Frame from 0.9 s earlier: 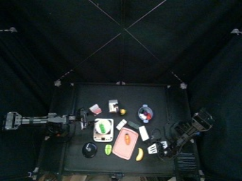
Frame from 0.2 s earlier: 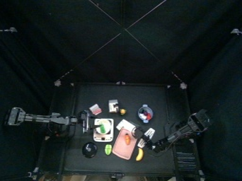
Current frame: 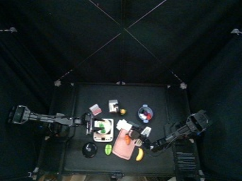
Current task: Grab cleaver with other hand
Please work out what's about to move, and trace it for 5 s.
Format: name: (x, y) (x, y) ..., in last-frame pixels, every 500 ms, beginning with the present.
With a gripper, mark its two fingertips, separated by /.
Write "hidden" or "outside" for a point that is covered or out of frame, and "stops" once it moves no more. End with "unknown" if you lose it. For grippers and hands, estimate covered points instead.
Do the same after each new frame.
toy cleaver: (126, 127) (122, 127) (119, 125) (119, 125) (119, 125) (119, 125) (119, 125) (118, 126) (119, 128) stops
left gripper: (104, 121)/(104, 128) (110, 121)/(111, 127) (112, 119)/(115, 125) (113, 120)/(115, 123) (113, 121)/(115, 123) (113, 121)/(115, 123) (113, 121)/(115, 123) (112, 122)/(114, 124) (113, 125)/(113, 127) (113, 127)/(113, 129) (113, 127)/(113, 129)
right gripper: (129, 130)/(131, 128) (126, 129)/(127, 127) (124, 128)/(126, 127) (124, 128)/(125, 126) (123, 128)/(125, 126) (122, 130)/(126, 125) (121, 133)/(127, 123) (124, 136)/(129, 123) (127, 138)/(130, 125) (131, 136)/(133, 124) (134, 133)/(137, 121)

